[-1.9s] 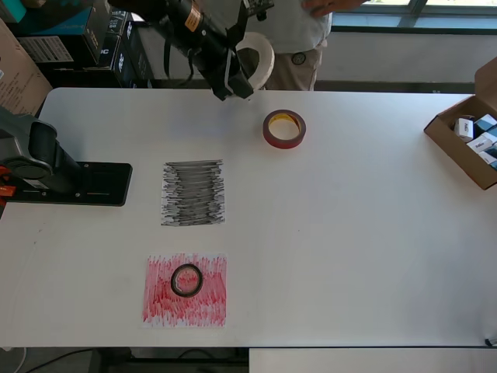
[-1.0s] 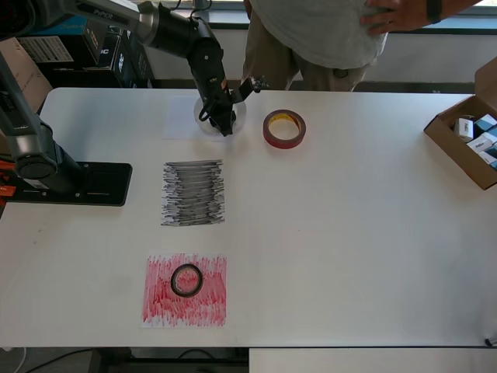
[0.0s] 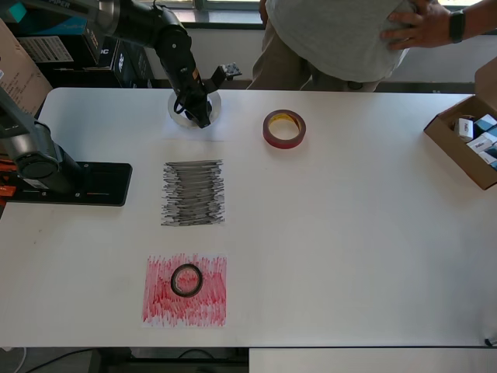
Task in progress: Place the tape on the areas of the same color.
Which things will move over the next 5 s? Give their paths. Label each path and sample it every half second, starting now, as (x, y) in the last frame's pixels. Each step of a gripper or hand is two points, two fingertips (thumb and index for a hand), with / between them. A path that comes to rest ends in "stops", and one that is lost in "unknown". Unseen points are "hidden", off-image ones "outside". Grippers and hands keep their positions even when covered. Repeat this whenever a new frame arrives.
white tape roll: (194, 106) (197, 112) (197, 114) (197, 116) stops
robot's right gripper: (201, 118)/(203, 122) (205, 120)/(207, 125) (203, 123)/(206, 127) (203, 123)/(207, 129) (206, 118)/(212, 128) (227, 111)/(231, 124) (222, 150)/(222, 165) (206, 209)/(205, 227) (181, 251)/(180, 270) (178, 260)/(181, 277) (179, 248)/(181, 264)

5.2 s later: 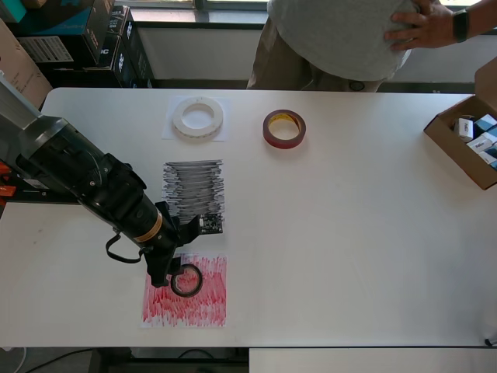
black tape roll: (186, 281) (186, 281) (186, 281) (186, 281) (186, 281) (186, 281) (187, 276) (188, 271) (191, 248) (194, 220) (197, 192)
robot's right gripper: (180, 248)/(181, 264) (182, 248)/(181, 265) (195, 265)/(193, 283) (194, 261)/(193, 279) (191, 260)/(190, 277) (193, 258)/(192, 273) (192, 266)/(192, 270) (196, 265)/(195, 270) (207, 191)/(207, 194) (198, 165)/(199, 168) (196, 173)/(197, 176)

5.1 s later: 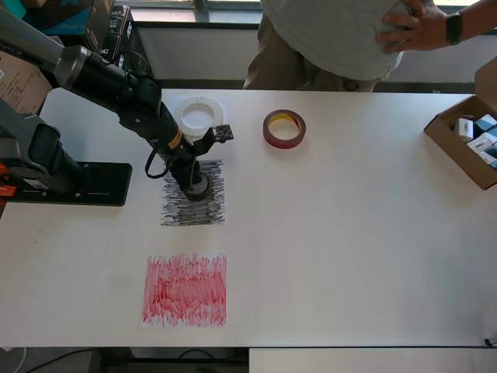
robot's right gripper: (196, 174)/(197, 177) (191, 176)/(192, 179) (190, 177)/(191, 180) (197, 172)/(199, 182) (203, 164)/(204, 175) (213, 125)/(215, 137) (280, 104)/(282, 117) (291, 114)/(292, 125) (283, 127)/(282, 137) (277, 121)/(274, 131) (275, 128)/(272, 137)

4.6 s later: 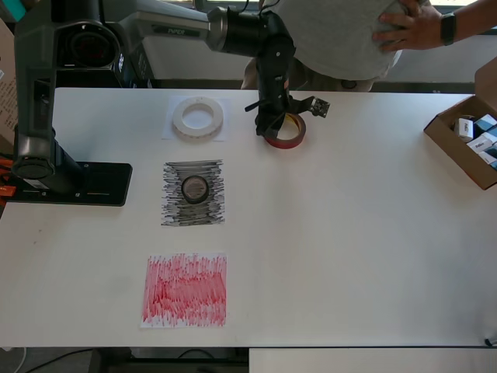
red tape roll: (284, 129) (284, 129) (284, 129) (286, 129) (291, 127) (296, 126) (277, 184) (254, 238) (227, 258) (201, 278) (192, 281)
human hand on the right: (401, 0)/(379, 18) (402, 0)/(380, 16) (410, 0)/(388, 17) (413, 0)/(391, 18) (411, 0)/(389, 19) (409, 0)/(388, 20) (409, 0)/(388, 21) (405, 1)/(383, 20) (389, 0)/(365, 16) (373, 0)/(346, 12) outside
robot's right gripper: (276, 123)/(273, 133) (275, 128)/(272, 137) (273, 132)/(270, 141) (272, 135)/(271, 138) (271, 136)/(270, 139) (289, 133)/(288, 137) (288, 194)/(287, 198) (234, 259)/(232, 264) (188, 290)/(186, 296) (191, 303)/(189, 309) (182, 312)/(181, 318)

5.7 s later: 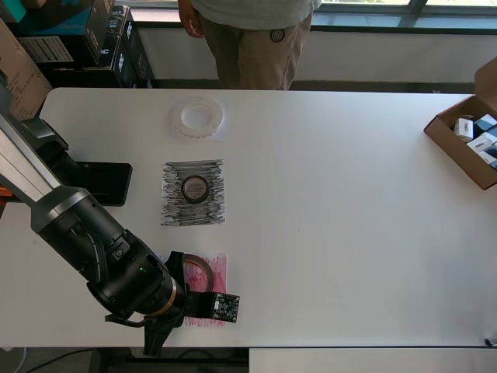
human hand on the left: (200, 33)/(201, 37) (186, 44)/(188, 50) (195, 85)/(189, 92) (196, 85)/(191, 91) (199, 83)/(193, 91) (202, 81)/(197, 90) (203, 81)/(199, 89) (206, 82)/(201, 90) (208, 79)/(205, 88) (189, 68)/(189, 76) (165, 57)/(168, 63)
human hand on the right: outside (297, 0)/(286, 10) (315, 9)/(301, 39) (316, 14)/(298, 43) (320, 13)/(300, 41) (325, 12)/(303, 41) (325, 12)/(305, 40) (329, 11)/(308, 39) (328, 9)/(308, 36) (304, 6)/(289, 26) (275, 2)/(265, 13)
robot's right gripper: (182, 303)/(181, 309) (179, 304)/(178, 310) (184, 309)/(183, 314) (187, 304)/(186, 313) (190, 306)/(189, 317) (235, 247)/(236, 259) (218, 105)/(222, 111) (152, 80)/(153, 81) (108, 86)/(108, 86) (112, 99)/(112, 99) (132, 116)/(132, 116)

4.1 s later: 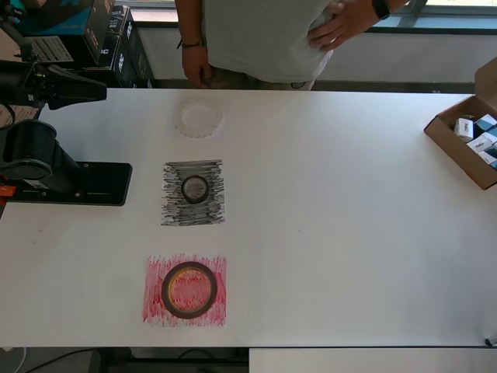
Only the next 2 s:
human hand on the left: (209, 78)/(207, 87) (185, 66)/(185, 74) (160, 54)/(164, 60) (142, 51)/(147, 57) (134, 52)/(138, 59)
human hand on the right: (327, 9)/(308, 36) (298, 5)/(284, 23) (269, 1)/(260, 10) outside outside
robot's right gripper: (105, 89)/(105, 89) (118, 104)/(118, 104) (134, 119)/(134, 119) (137, 126)/(137, 126) (136, 125)/(136, 125)

